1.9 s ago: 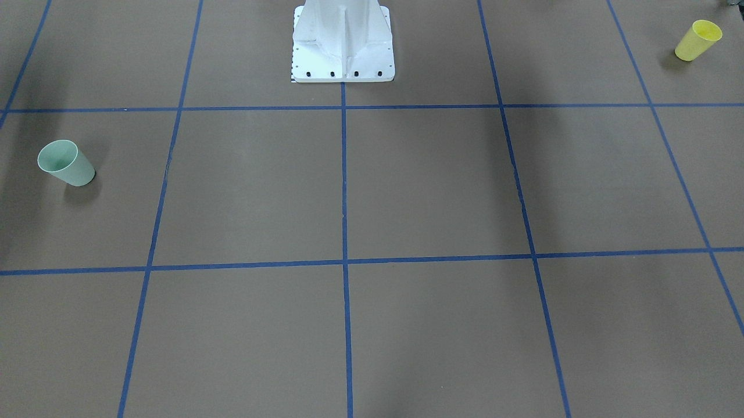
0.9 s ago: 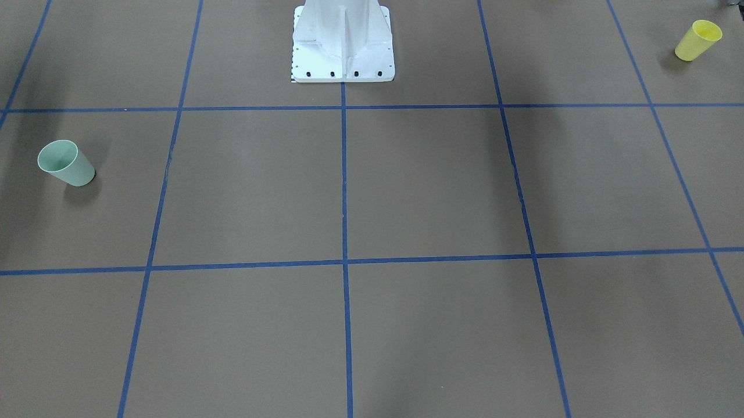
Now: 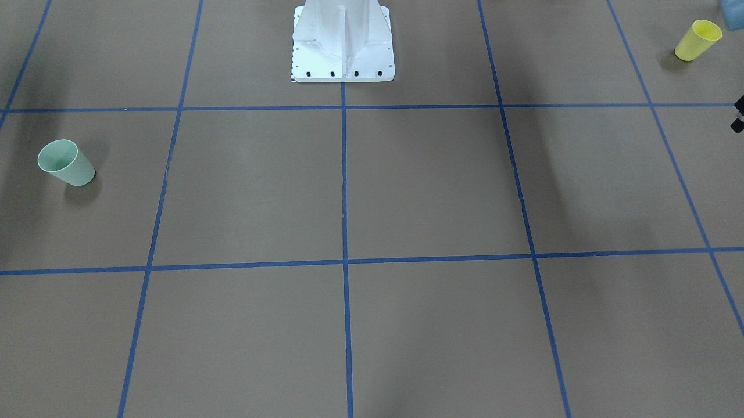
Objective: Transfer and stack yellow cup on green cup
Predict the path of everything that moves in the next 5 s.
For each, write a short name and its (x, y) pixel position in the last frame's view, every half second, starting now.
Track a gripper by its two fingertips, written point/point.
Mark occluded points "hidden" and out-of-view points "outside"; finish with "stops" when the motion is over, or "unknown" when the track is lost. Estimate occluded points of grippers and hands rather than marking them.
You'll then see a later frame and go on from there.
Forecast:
robot's left gripper: outside/(734, 130) (743, 88)/(706, 91) (721, 75)/(687, 82) outside/(707, 64) outside/(719, 60) outside/(726, 63) (711, 41)/(687, 77) (681, 55)/(665, 90) (675, 49)/(670, 86) (684, 39)/(688, 75) (692, 44)/(702, 77)

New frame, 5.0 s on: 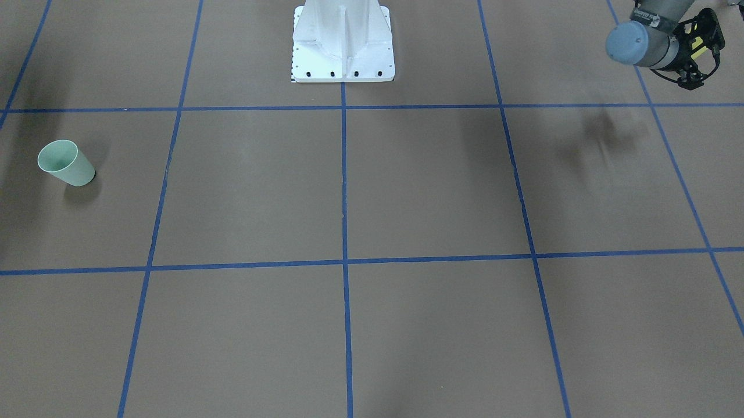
robot's left gripper: (693, 44)/(702, 77) (699, 52)/(712, 82) (695, 49)/(710, 78) (690, 54)/(706, 82) (693, 45)/(711, 72) (693, 35)/(713, 60) (686, 32)/(707, 57) (687, 31)/(708, 54) (693, 30)/(715, 53) (697, 31)/(716, 52) (701, 31)/(716, 48)

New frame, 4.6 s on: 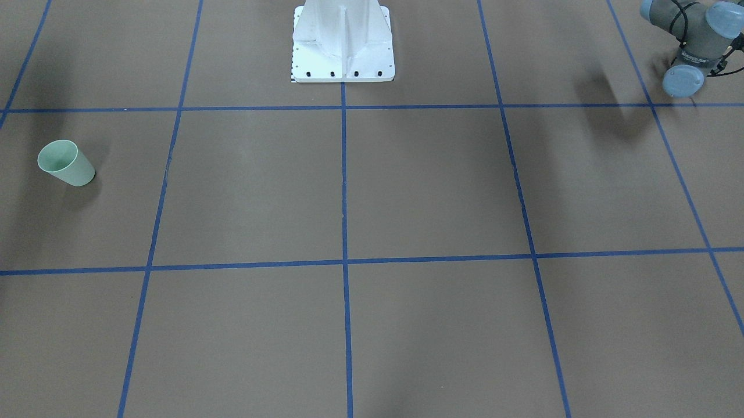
yellow cup: hidden hidden hidden hidden hidden hidden hidden hidden (680, 271) (592, 260) (516, 235)
robot's left gripper: (697, 31)/(716, 51) (702, 30)/(718, 47) (731, 4)/outside outside outside outside outside outside/(730, 266) (699, 265)/(666, 281) (598, 264)/(561, 266) (513, 242)/(477, 229)
robot's right gripper: outside outside outside outside outside outside outside outside outside outside (53, 186)/(2, 211)

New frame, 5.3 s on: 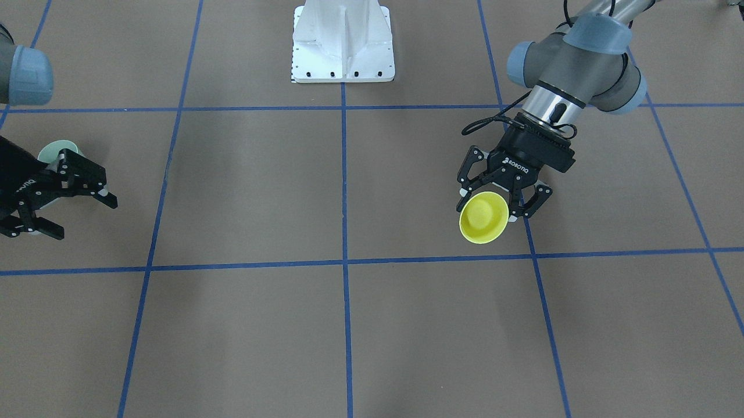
yellow cup: (485, 217) (477, 210) (459, 197) (441, 184) (420, 172) (399, 159) (378, 146) (371, 143) stops
robot's left gripper: (493, 230)/(459, 211) (486, 226)/(454, 205) (477, 222)/(445, 200) (451, 203)/(424, 178) (425, 188)/(404, 161) (403, 173)/(385, 146) (384, 161)/(368, 134) (376, 161)/(360, 133) stops
robot's right gripper: (116, 206)/(67, 235) (177, 248)/(127, 283) (255, 243)/(209, 270) (314, 204)/(274, 223) (341, 164)/(305, 182) (344, 158)/(309, 176) (355, 153)/(320, 173) (360, 149)/(325, 169) (359, 145)/(328, 162) (359, 142)/(333, 156) (358, 143)/(339, 154)

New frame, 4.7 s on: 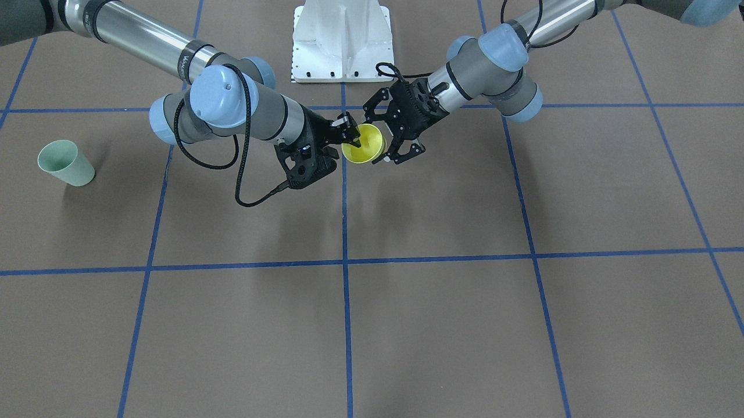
yellow cup: (365, 143) (366, 143) (367, 143) (365, 140) (362, 138) (360, 136) (359, 135) (355, 133) (349, 133) (342, 133) (334, 136)
robot's left gripper: (372, 161)/(357, 134) (374, 160)/(358, 133) (375, 160)/(359, 133) (371, 157)/(355, 130) (369, 156)/(354, 129) (364, 153)/(350, 126) (363, 153)/(348, 125) (361, 152)/(346, 125) (355, 149)/(335, 111) stops
robot's right gripper: (358, 142)/(337, 154) (357, 144)/(340, 154) (356, 145)/(340, 154) (355, 146)/(340, 154) (349, 146)/(339, 152) (347, 147)/(342, 150) (346, 147)/(341, 150) (340, 148)/(338, 149) (340, 145)/(338, 147) (329, 142)/(327, 143) (321, 140)/(320, 141)

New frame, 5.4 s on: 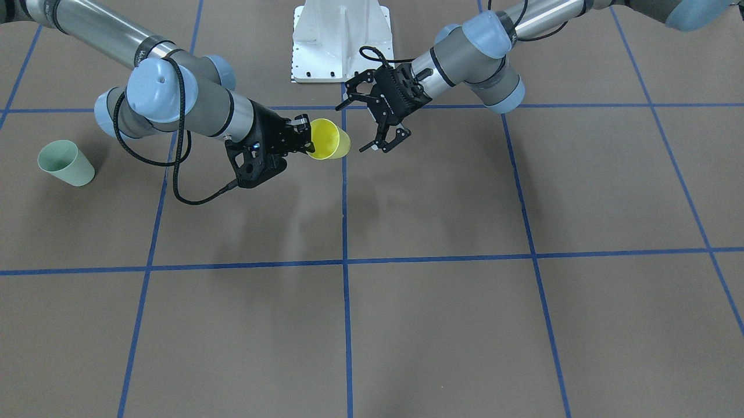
yellow cup: (328, 139) (260, 182) (191, 225) (123, 267) (33, 255) (7, 224) (13, 184) (19, 152) (29, 149) (36, 147) (40, 147)
robot's left gripper: (360, 149)/(339, 111) (369, 146)/(347, 109) (396, 175)/(368, 139) (429, 203)/(395, 172) (462, 224)/(423, 197) (488, 237)/(445, 214) (512, 244)/(467, 226) (518, 245)/(472, 228) stops
robot's right gripper: (312, 149)/(311, 150) (285, 173)/(284, 174) (211, 221)/(209, 222) (100, 274)/(97, 275) outside outside outside outside (6, 155)/(4, 156) (16, 153)/(14, 154) (19, 153)/(18, 154)

